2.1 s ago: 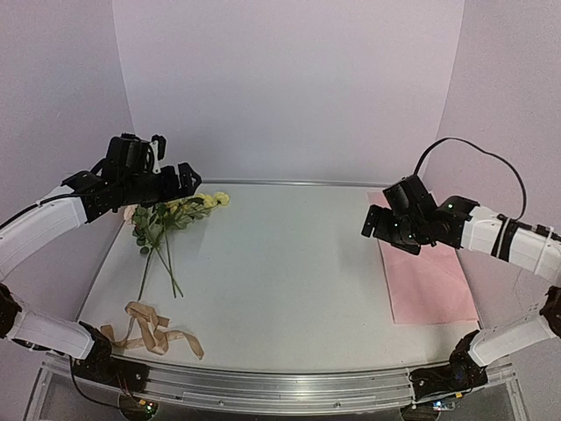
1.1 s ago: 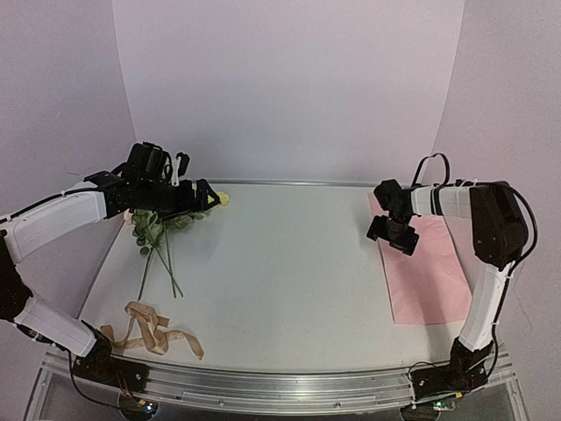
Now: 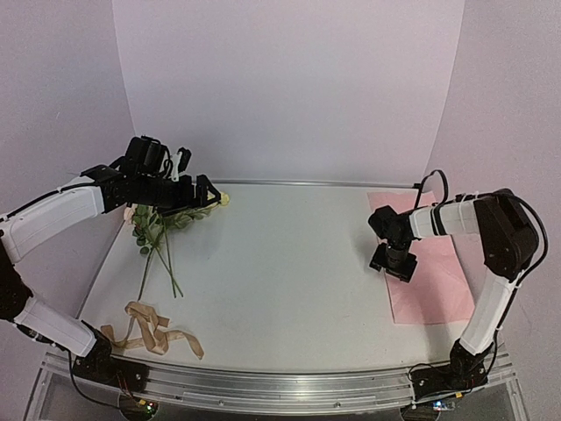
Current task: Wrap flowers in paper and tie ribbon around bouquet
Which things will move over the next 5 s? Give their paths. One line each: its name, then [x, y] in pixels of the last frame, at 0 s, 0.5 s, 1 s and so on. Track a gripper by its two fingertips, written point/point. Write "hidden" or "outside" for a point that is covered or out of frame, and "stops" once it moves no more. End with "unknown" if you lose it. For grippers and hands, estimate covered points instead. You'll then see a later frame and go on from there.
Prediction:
pink wrapping paper: [420, 261] [408, 262] [371, 282] [352, 289] [352, 289] [343, 285] [325, 277] [311, 271] [311, 271] [309, 272] [293, 271]
left gripper: [221, 196]/[198, 209] [221, 196]/[198, 209] [228, 206]/[204, 218] [253, 255]/[225, 265] [271, 269]/[245, 280] [273, 260]/[250, 273] [271, 245]/[249, 259] [272, 233]/[252, 247] [290, 237]/[271, 247] [285, 243]/[266, 253] [273, 239]/[266, 241]
right gripper: [372, 268]/[408, 282] [367, 271]/[387, 283] [322, 281]/[348, 294] [328, 272]/[368, 294] [376, 278]/[415, 308] [376, 272]/[410, 301] [355, 263]/[387, 285] [340, 255]/[369, 272] [348, 249]/[371, 268] [338, 241]/[361, 261] [325, 245]/[348, 264]

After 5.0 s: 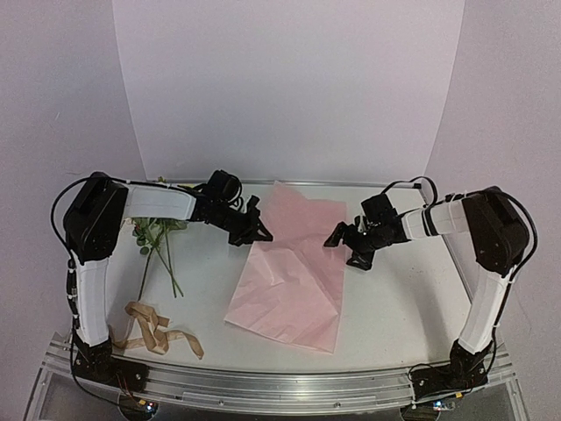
pink wrapping paper: [292, 271] [271, 265] [256, 263] [256, 272] [259, 280] [255, 286] [256, 285] stops
left gripper: [273, 239]/[266, 240] [258, 223]/[254, 226] [248, 215]/[244, 218] [246, 219]/[242, 222] [245, 227]/[241, 230] [238, 232]/[235, 235] [242, 238]/[239, 240] [243, 240]/[240, 243] [241, 242]/[239, 244] stops
right gripper: [324, 246]/[347, 264] [297, 235]/[327, 250] [272, 216]/[309, 226] [230, 244]/[257, 242] [221, 265]/[246, 259] [226, 282]/[249, 273] [249, 327]/[269, 344] [248, 360]/[264, 372] [225, 357]/[241, 369] [211, 355]/[224, 366] [207, 360]/[215, 366]

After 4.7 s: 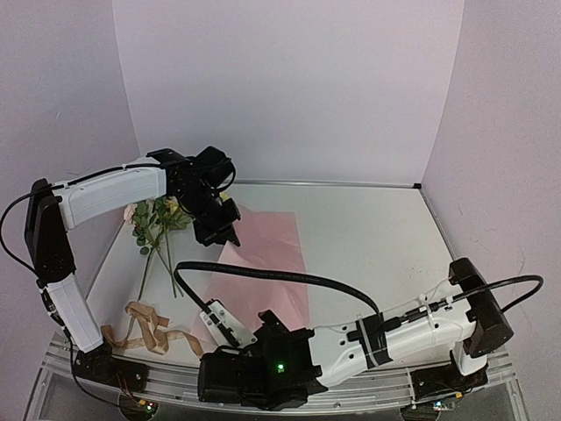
pink wrapping paper: [257, 283] [258, 281] [260, 279] [262, 276] [264, 274] [268, 273] [272, 273] [276, 272] [290, 264] [304, 256] [304, 260]
left gripper: [240, 244]/[238, 246] [240, 244]/[238, 246] [239, 240]/[231, 249] [237, 236]/[224, 251] [235, 231]/[217, 254] [235, 239]/[219, 261] [236, 248]/[223, 269] [237, 257]/[227, 277] [256, 255]/[248, 274] [262, 256]/[253, 271] [251, 251]/[239, 264]
right gripper: [207, 356]/[219, 365] [207, 363]/[212, 367] [212, 352]/[216, 356] [217, 340]/[221, 344] [222, 329]/[226, 332] [248, 309]/[252, 313] [277, 289]/[280, 292] [306, 268]/[308, 272] [341, 253]/[344, 258] [377, 276]/[380, 280] [381, 309]/[384, 314]

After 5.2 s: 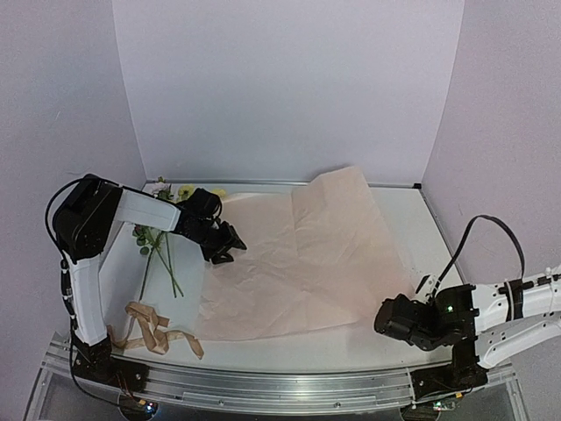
pink wrapping paper: [302, 263] [295, 266] [289, 269] [287, 271] [286, 274] [286, 274] [287, 273] [298, 270] [326, 262] [324, 256] [323, 264]
left gripper: [246, 248]/[233, 261] [242, 249]/[226, 260] [238, 249]/[219, 260] [208, 255]/[187, 269] [187, 287]/[167, 301] [193, 306]/[175, 318] [195, 310]/[185, 315] [200, 293]/[196, 295] [221, 256]/[217, 259] [221, 245]/[218, 246] [216, 245]/[214, 246]
right gripper: [377, 319]/[380, 324] [367, 313]/[382, 321] [356, 308]/[385, 318] [368, 318]/[390, 327] [368, 321]/[373, 325] [369, 321]/[373, 325] [368, 322]/[373, 326] [368, 326]/[372, 330] [364, 328]/[369, 333] [346, 308]/[359, 314] [337, 288]/[373, 301]

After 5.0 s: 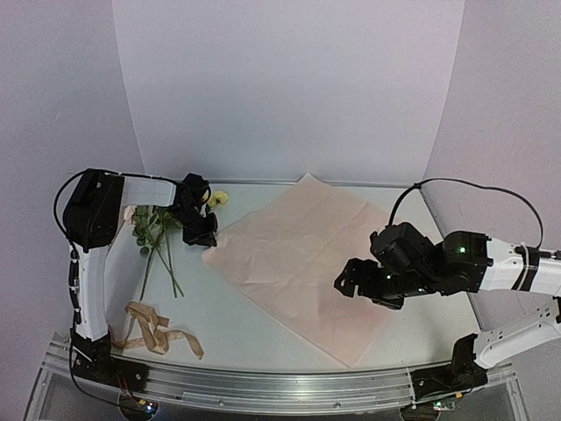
pink wrapping paper: [323, 264] [314, 261] [308, 261] [308, 261] [308, 261] [308, 261] [308, 261] [304, 261] [307, 272] stops
bunch of yellow and pink flowers: [167, 218] [167, 218] [167, 218] [167, 218] [167, 218] [168, 218] [163, 211] [163, 194] [195, 168] [266, 174] [317, 178]
left gripper: [216, 245]/[214, 246] [210, 238]/[208, 239] [207, 235]/[204, 237] [203, 217]/[182, 224] [167, 235]/[128, 248] [175, 240]/[145, 251] [164, 245]/[154, 248] [160, 223]/[150, 227] [184, 201]/[175, 205] [250, 205]/[240, 208] [303, 214]/[295, 217]
right gripper: [337, 288]/[373, 301] [338, 284]/[373, 295] [327, 308]/[358, 316] [319, 306]/[351, 314] [314, 306]/[345, 312] [313, 307]/[345, 312] [313, 313]/[341, 316] [309, 328]/[326, 328] [308, 345]/[323, 345] [325, 318]/[347, 323] [361, 290]/[383, 298]

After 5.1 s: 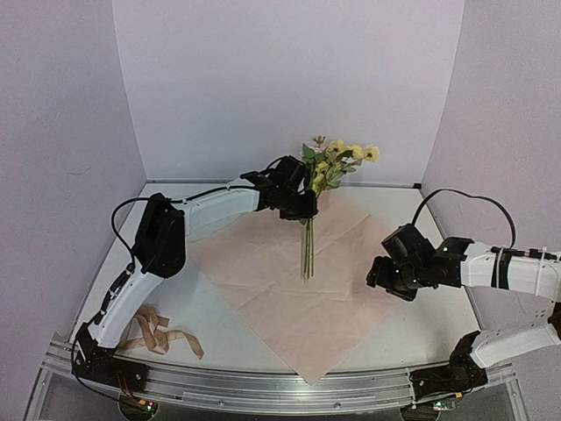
pink wrapping paper: [309, 275] [309, 275] [309, 275] [309, 275] [309, 275] [304, 275] [295, 277] [285, 281] stops
bunch of yellow and pink flowers: [327, 178] [329, 199] [329, 209] [328, 210] [328, 210] [323, 211] [315, 212] [305, 214] stops
left gripper: [314, 216]/[305, 219] [320, 225]/[309, 229] [311, 219]/[294, 225] [246, 220]/[227, 229] [199, 237]/[183, 247] [190, 245]/[180, 251] [177, 246]/[174, 248] [167, 251]/[162, 255] [167, 246]/[153, 254] [198, 239]/[179, 248] [202, 241]/[183, 252]
right gripper: [368, 284]/[390, 293] [366, 285]/[388, 294] [356, 276]/[380, 284] [353, 265]/[376, 273] [361, 267]/[383, 275] [365, 270]/[387, 277] [366, 270]/[387, 278] [352, 284]/[375, 290] [325, 325]/[352, 330] [317, 347]/[339, 360] [310, 352]/[326, 369]

